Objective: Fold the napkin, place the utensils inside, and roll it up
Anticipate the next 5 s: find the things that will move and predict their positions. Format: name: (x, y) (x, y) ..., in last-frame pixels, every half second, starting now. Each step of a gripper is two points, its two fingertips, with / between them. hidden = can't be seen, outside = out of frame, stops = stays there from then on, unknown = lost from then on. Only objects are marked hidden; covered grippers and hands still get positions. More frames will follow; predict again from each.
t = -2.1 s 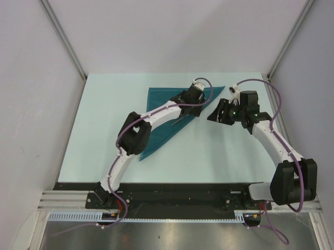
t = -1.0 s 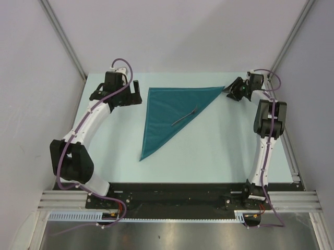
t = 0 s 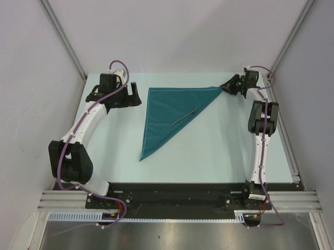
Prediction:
teal cloth napkin: (172, 112) (171, 112) (170, 112) (167, 115) stops
robot's right gripper: (220, 87)/(222, 89) (218, 90)/(218, 90) (208, 81)/(208, 81) (182, 97)/(182, 97) (173, 110)/(173, 110) (167, 118)/(173, 118) (148, 148)/(154, 138) (149, 162)/(152, 150) (145, 161)/(147, 152) (142, 159)/(143, 153) (143, 155)/(143, 155)

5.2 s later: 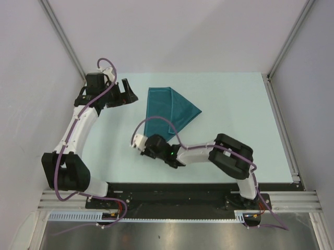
teal cloth napkin: (166, 116) (169, 112) stops
robot's left gripper: (122, 102)/(137, 98) (121, 103)/(136, 99) (122, 103)/(136, 99) (122, 103)/(137, 100) (123, 104)/(137, 100) (124, 104)/(138, 100) (138, 109)/(154, 108) (143, 111)/(159, 111) (147, 116)/(163, 116) (158, 121)/(173, 123) (159, 120)/(173, 122)
robot's right gripper: (146, 147)/(146, 147) (174, 107)/(174, 107) (187, 104)/(187, 104) (192, 107)/(192, 107) (194, 108)/(194, 108) (191, 109)/(199, 109) (198, 109)/(206, 113) (191, 113)/(197, 119) (191, 112)/(195, 116) (193, 116)/(193, 116) (193, 116)/(193, 116)

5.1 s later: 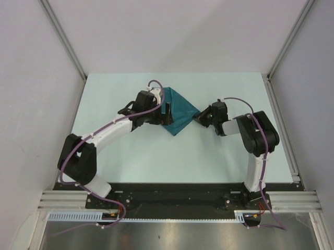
teal cloth napkin: (171, 110) (180, 115) (187, 130) (188, 133) stops
robot's left gripper: (158, 120)/(173, 121) (154, 125)/(169, 126) (148, 137)/(162, 139) (147, 140)/(162, 141) (150, 141)/(164, 141) (152, 139)/(165, 139) (163, 131)/(174, 131) (171, 134)/(181, 133) (173, 135)/(182, 133) (170, 134)/(181, 133) (160, 140)/(172, 139)
robot's right gripper: (193, 117)/(193, 117) (195, 128)/(195, 128) (194, 154)/(194, 154) (193, 144)/(206, 150) (205, 138)/(217, 143) (198, 137)/(209, 140) (189, 137)/(200, 138) (185, 136)/(196, 136) (186, 140)/(197, 140) (187, 141)/(198, 142) (195, 143)/(207, 145)

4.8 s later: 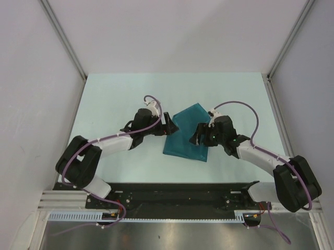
robot's left gripper: (166, 129)/(178, 128) (157, 147)/(168, 146) (158, 151)/(166, 150) (161, 152)/(167, 152) (166, 153)/(168, 153) (170, 151)/(170, 151) (168, 151)/(168, 151) (168, 150)/(168, 150) (167, 149)/(167, 149) stops
robot's right gripper: (190, 140)/(201, 141) (197, 152)/(209, 154) (198, 159)/(208, 160) (203, 159)/(206, 159) (203, 158)/(206, 159) (195, 148)/(207, 146) (177, 158)/(189, 149) (165, 158)/(175, 148) (171, 155)/(180, 146) (181, 154)/(189, 149) (185, 155)/(186, 154)

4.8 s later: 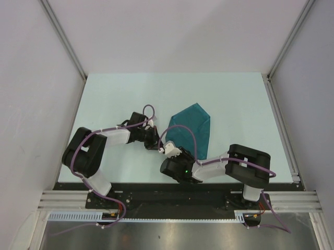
robot's left gripper: (166, 149)/(166, 149) (158, 146)/(166, 142) (153, 141)/(163, 139) (157, 140)/(169, 143) (158, 138)/(170, 142) (160, 143)/(173, 144) (160, 141)/(170, 139) (164, 143)/(167, 142) (154, 142)/(167, 143) (164, 149)/(176, 150) (173, 150)/(184, 149)
robot's right gripper: (184, 155)/(188, 151) (184, 154)/(185, 154) (184, 150)/(184, 150) (182, 150)/(182, 150) stops

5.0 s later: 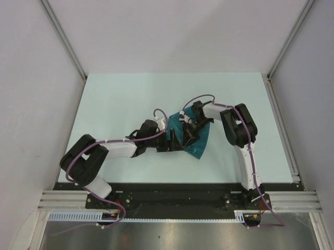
robot's left gripper: (173, 150)/(184, 148) (175, 143)/(186, 142) (175, 139)/(186, 137) (174, 136)/(184, 134) (172, 138)/(183, 135) (172, 138)/(182, 135) (172, 138)/(182, 135) (172, 138)/(182, 135) (172, 138)/(182, 135) (171, 137)/(181, 133) (162, 136)/(174, 133)
robot's right gripper: (182, 148)/(182, 148) (182, 147)/(182, 147) (182, 147)/(182, 147) (182, 147)/(182, 147) (180, 145)/(183, 146) (188, 145)/(194, 146) (185, 150)/(195, 142) (184, 152)/(191, 144) (187, 154)/(192, 148) (188, 148)/(188, 148) (185, 152)/(185, 152)

